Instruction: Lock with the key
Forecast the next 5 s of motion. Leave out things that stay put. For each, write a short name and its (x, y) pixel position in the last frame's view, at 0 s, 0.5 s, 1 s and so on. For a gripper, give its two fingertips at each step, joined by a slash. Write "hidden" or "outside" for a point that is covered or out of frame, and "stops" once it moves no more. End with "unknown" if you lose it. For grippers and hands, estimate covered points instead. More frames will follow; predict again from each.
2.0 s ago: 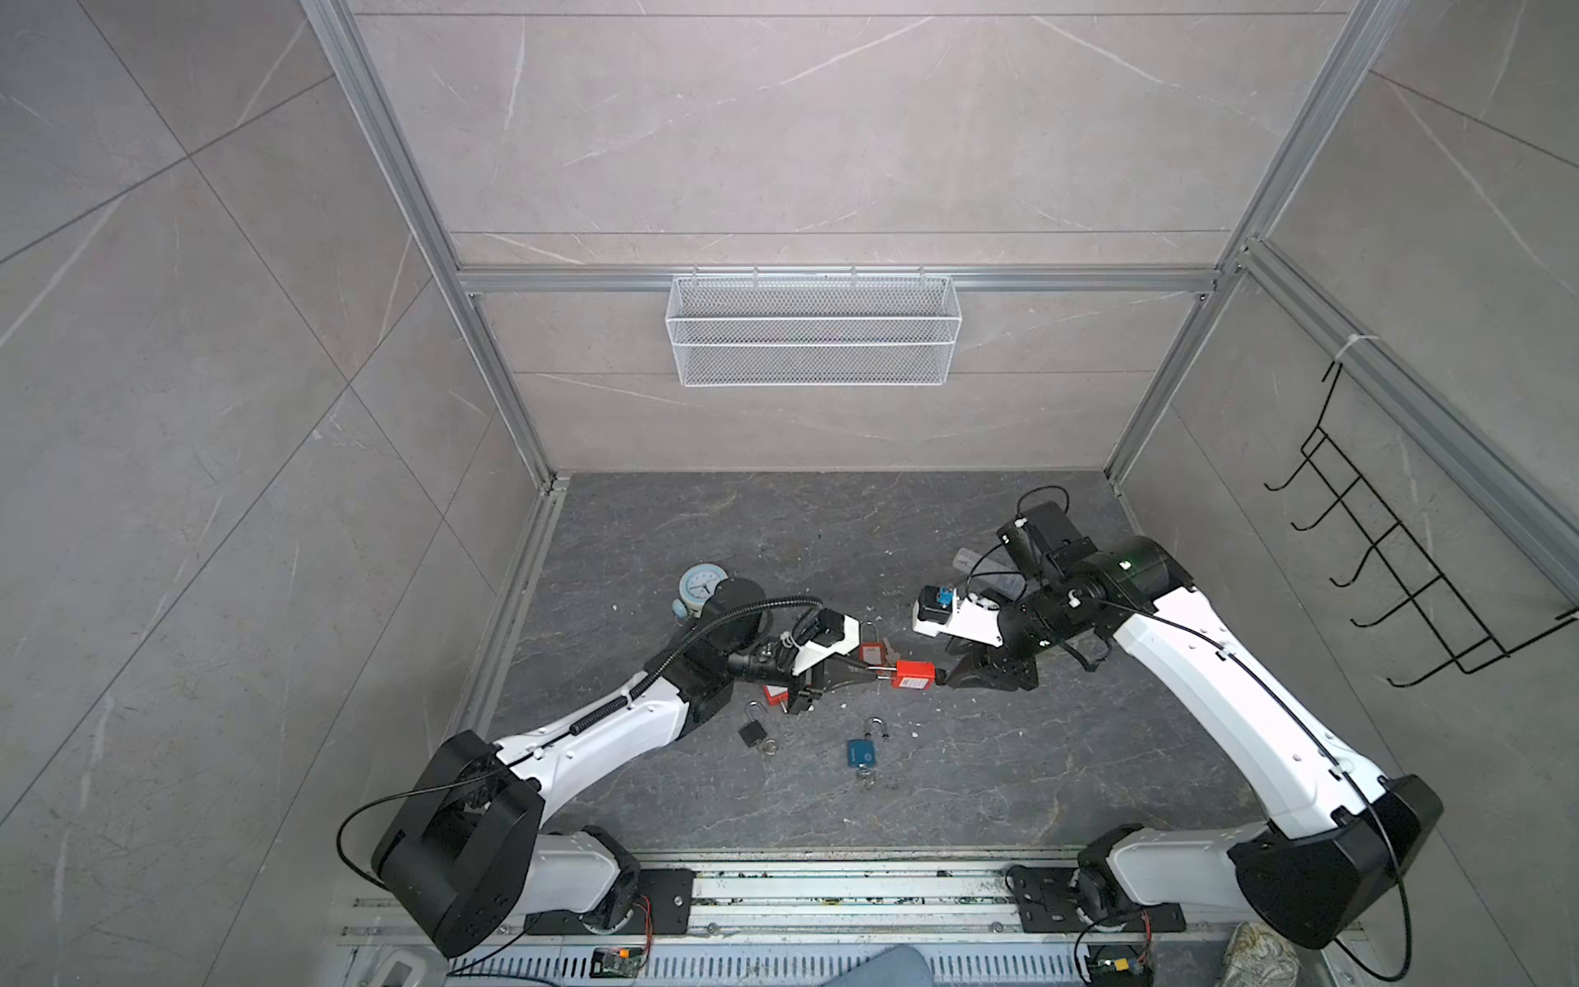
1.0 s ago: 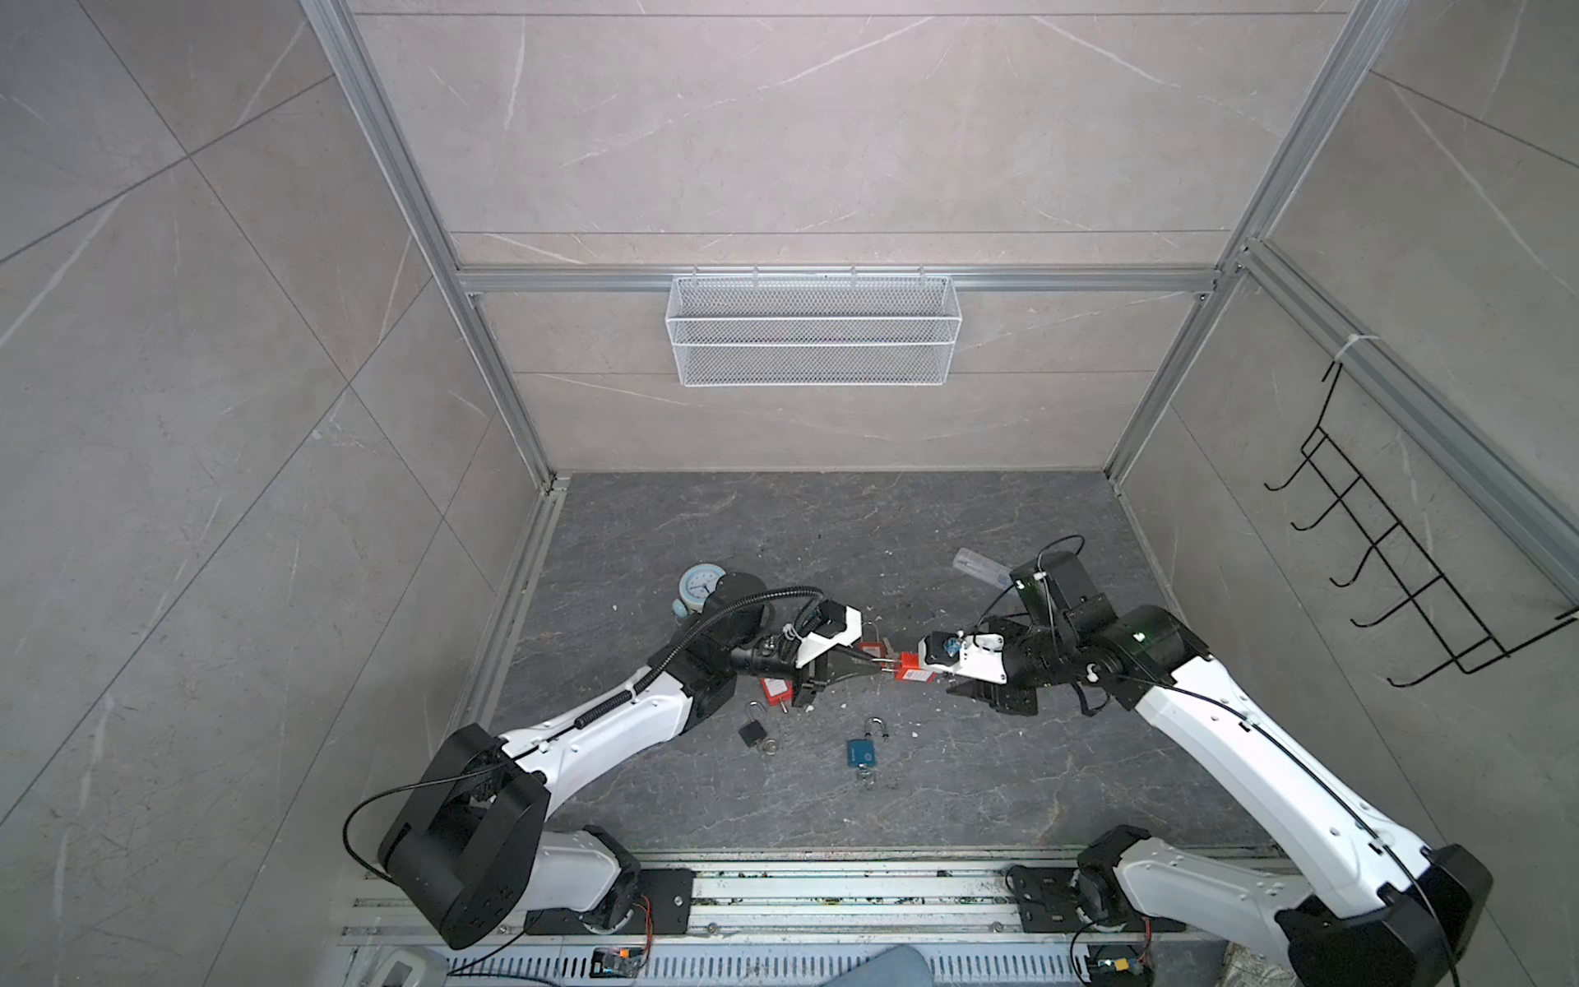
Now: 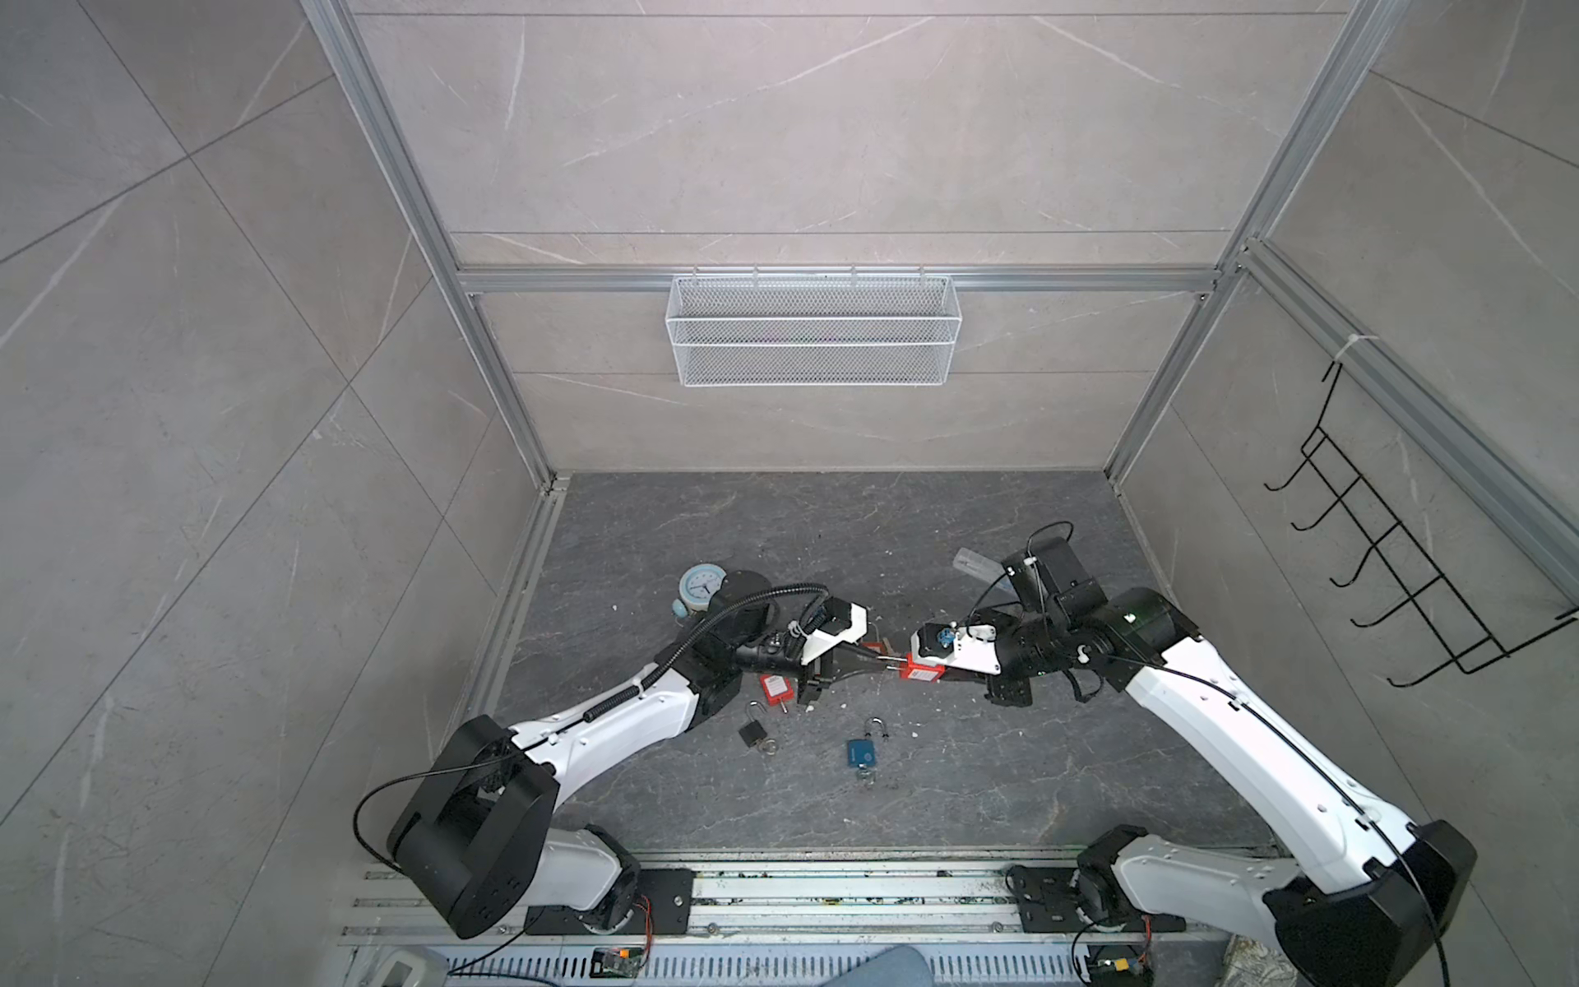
red padlock: (918, 666) (915, 664) (913, 676) (914, 678) (914, 680) (913, 683) (901, 679) (888, 675) (855, 664) (823, 670) (818, 667)
robot's left gripper: (884, 661)/(884, 662) (885, 661)/(885, 662) (881, 671)/(881, 672) (880, 672)/(880, 673) (879, 676)/(879, 677) (877, 678)/(877, 679) (868, 685)/(868, 686) (857, 676)/(857, 677) (834, 653)/(834, 654) (809, 659)/(809, 660) (808, 650)/(808, 652)
robot's right gripper: (943, 677)/(943, 670) (957, 683)/(955, 661) (946, 686)/(945, 677) (949, 685)/(947, 671) (945, 686)/(944, 677) (945, 687)/(945, 686) (961, 689)/(961, 688) (976, 684)/(976, 682) (976, 675)/(976, 673) (967, 678)/(967, 676) (956, 677)/(956, 675)

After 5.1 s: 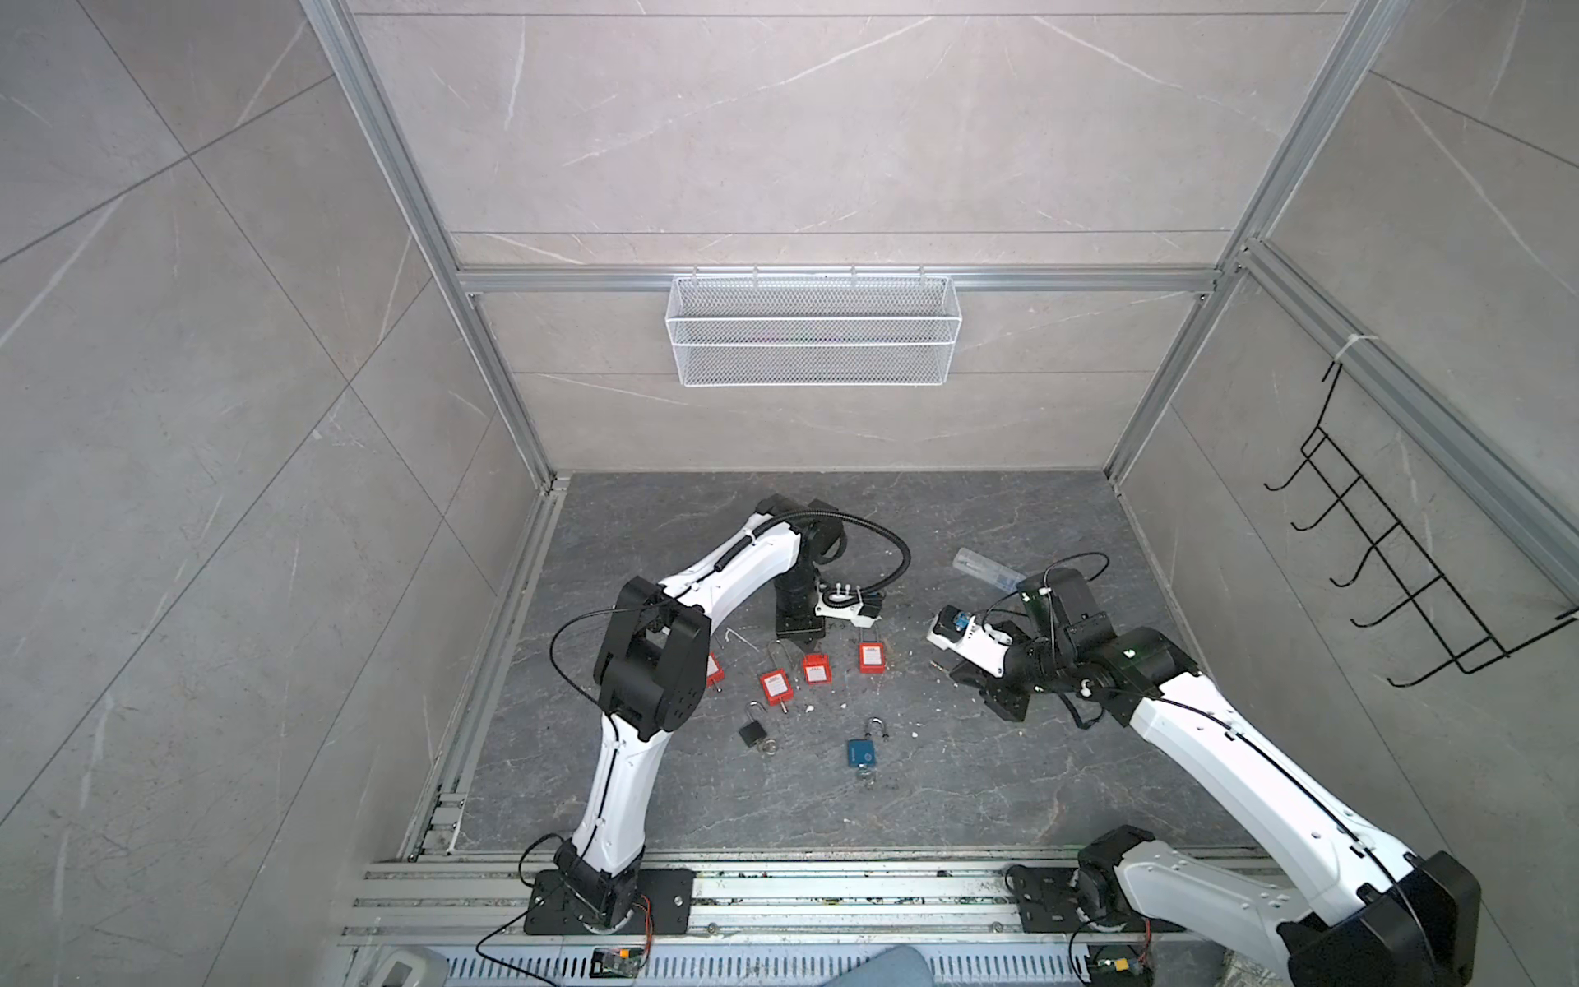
robot's left gripper: (808, 645)/(808, 650) (813, 630)/(813, 637) (811, 618)/(813, 627) (796, 606)/(804, 615) (772, 620)/(782, 624) (780, 642)/(790, 646) (787, 655)/(797, 658) (790, 668)/(800, 670) (792, 669)/(803, 672) (787, 649)/(797, 652) (768, 623)/(779, 627)
robot's right gripper: (954, 676)/(955, 675) (948, 675)/(949, 674) (944, 678)/(945, 676) (916, 676)/(916, 675) (860, 653)/(861, 653) (854, 651)/(856, 651) (854, 649)/(856, 649) (844, 658)/(846, 658) (839, 659)/(848, 658) (844, 633)/(862, 631) (849, 715)/(887, 706)

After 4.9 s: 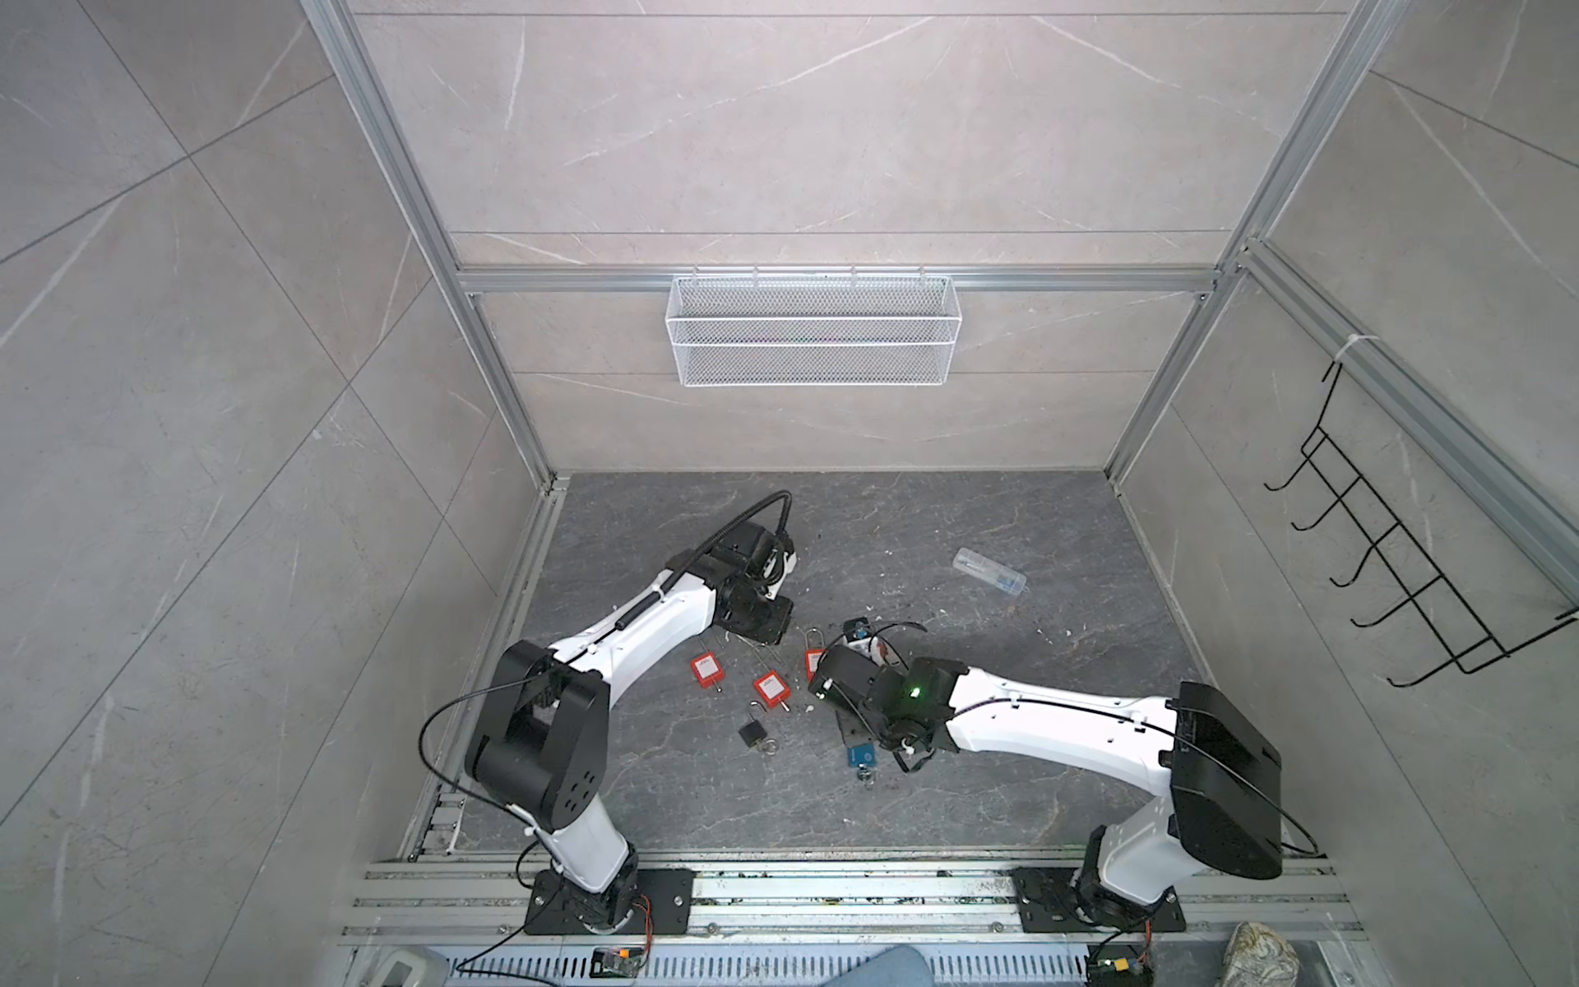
robot's left gripper: (772, 626)/(782, 629) (762, 628)/(773, 631) (762, 621)/(772, 625) (761, 621)/(772, 626) (765, 617)/(775, 622) (767, 617)/(778, 622) (770, 610)/(781, 615) (783, 625)/(791, 635) (807, 658)/(810, 678) (828, 679)/(829, 704) (837, 688)/(837, 709)
robot's right gripper: (848, 707)/(881, 698) (848, 739)/(894, 728) (842, 754)/(881, 744) (843, 751)/(877, 743) (846, 751)/(878, 744) (856, 756)/(883, 749) (863, 757)/(886, 747) (869, 724)/(882, 699) (872, 726)/(875, 696) stops

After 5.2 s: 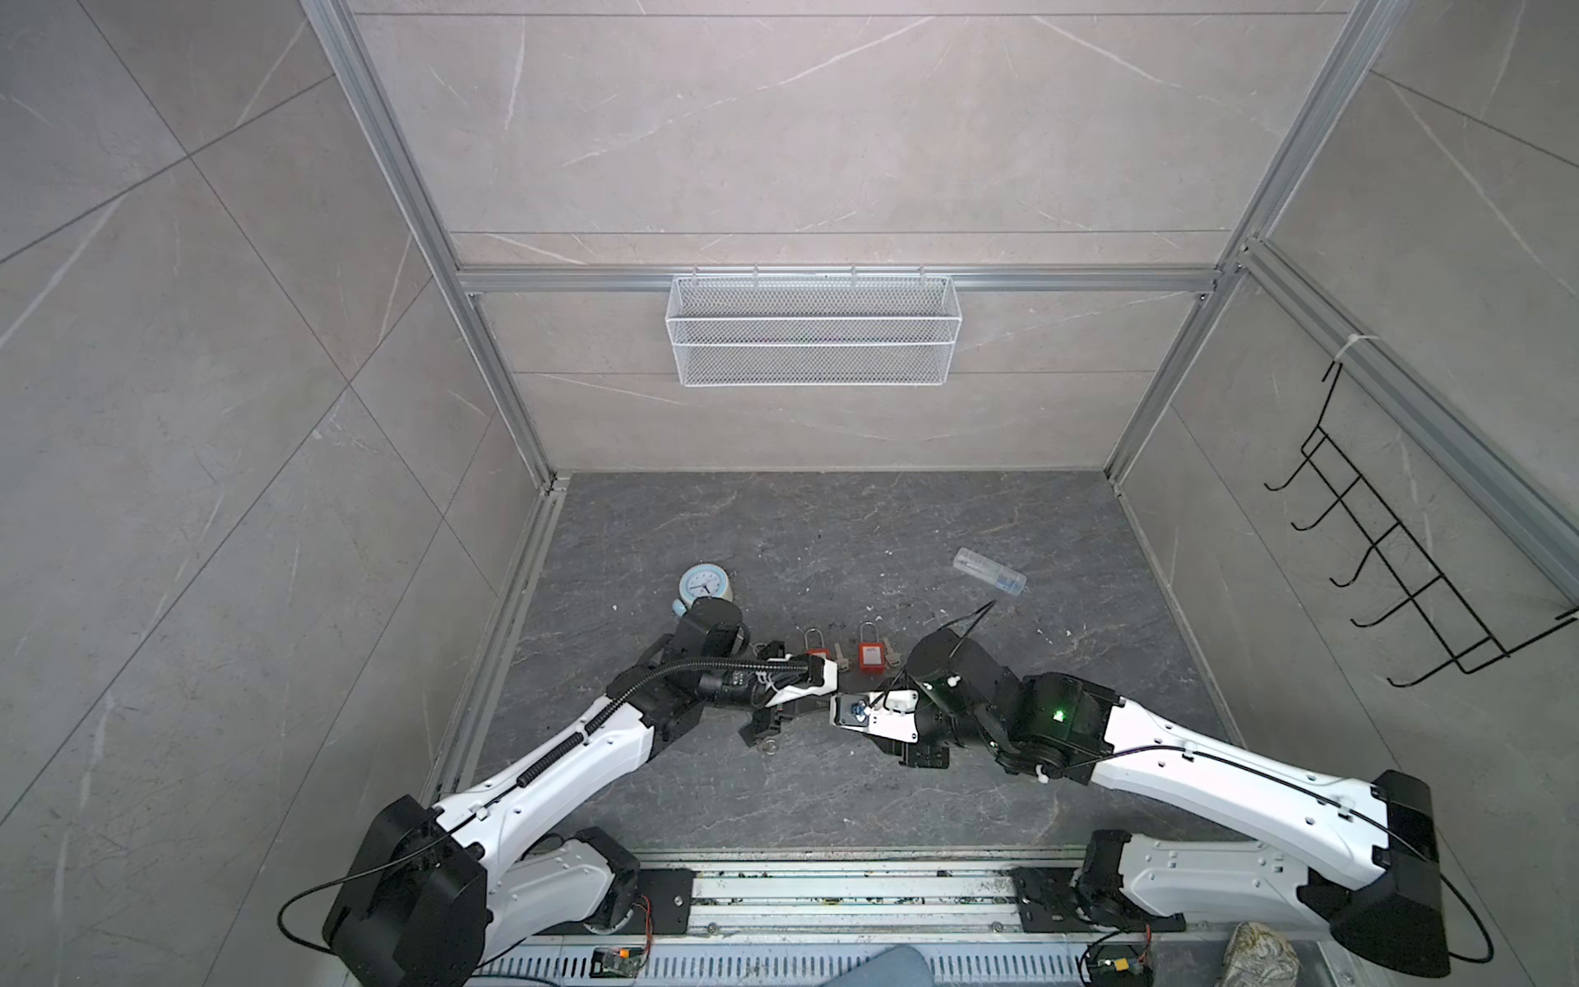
robot's left gripper: (839, 691)/(839, 706) (842, 698)/(842, 700) (846, 698)/(846, 700) (851, 699)/(851, 701) (853, 705)/(853, 706) (863, 712)/(863, 714) (868, 709)/(868, 710) stops
robot's right gripper: (867, 731)/(868, 700) (866, 728)/(868, 681) (892, 718)/(897, 667) (888, 723)/(890, 693) (886, 718)/(886, 708) (893, 728)/(893, 717) (896, 721)/(896, 711) (898, 717)/(898, 706) (904, 727)/(904, 717) (901, 721)/(900, 711) (897, 711)/(897, 700)

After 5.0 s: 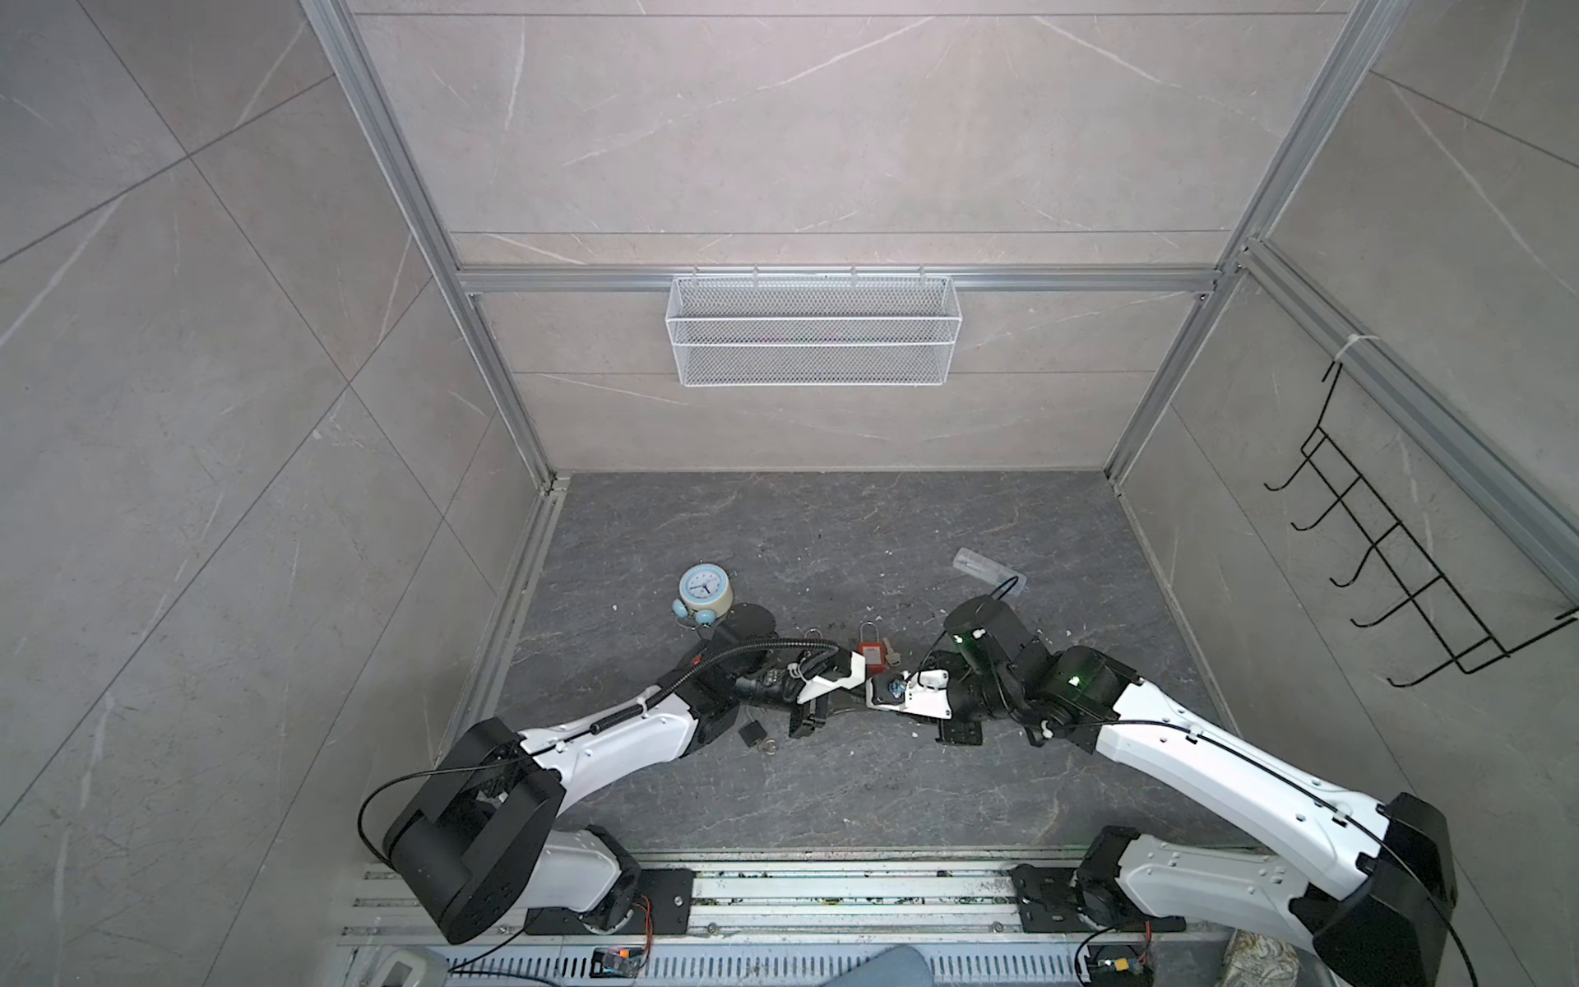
robot's right gripper: (897, 711)/(897, 700) (898, 712)/(898, 701) (906, 706)/(909, 666) (901, 705)/(903, 669) (897, 707)/(896, 700) (897, 710)/(897, 700) (899, 713)/(899, 703) (900, 705)/(900, 695) (898, 696)/(898, 680) (919, 692)/(919, 670) (914, 710)/(913, 698)

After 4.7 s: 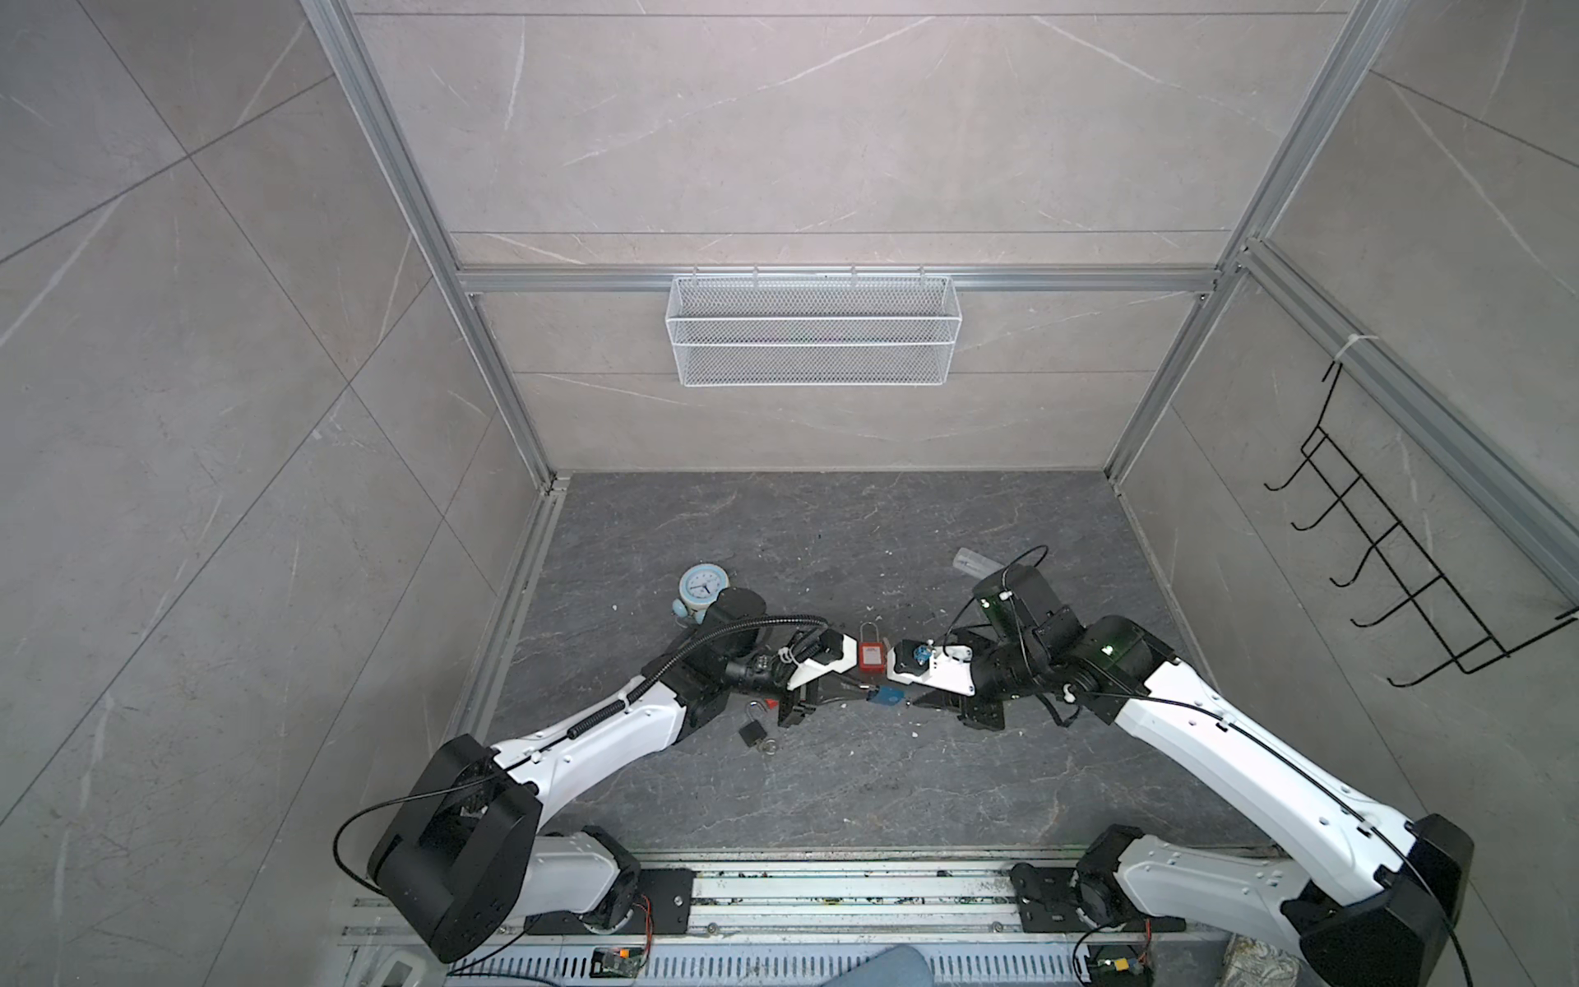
blue padlock: (886, 693) (878, 691) (871, 688) (864, 686) (861, 698) (868, 713) (876, 728) stops
robot's left gripper: (865, 690)/(865, 692) (865, 690)/(865, 692) (863, 693)/(863, 695) (844, 682)/(844, 683) (845, 687)/(845, 689) (869, 708)/(869, 709) (870, 715)/(870, 716) (872, 709)/(872, 710) (871, 692)/(873, 701) (864, 655)/(869, 667) (809, 623)/(818, 635)
robot's right gripper: (917, 704)/(917, 685) (912, 707)/(911, 699) (906, 703)/(906, 701) (931, 700)/(931, 699) (937, 654)/(938, 653) (957, 659)/(959, 659) (970, 688)/(971, 688) (961, 702)/(962, 702) (949, 713)/(950, 713) (934, 726)/(935, 725) (903, 730)/(905, 730)

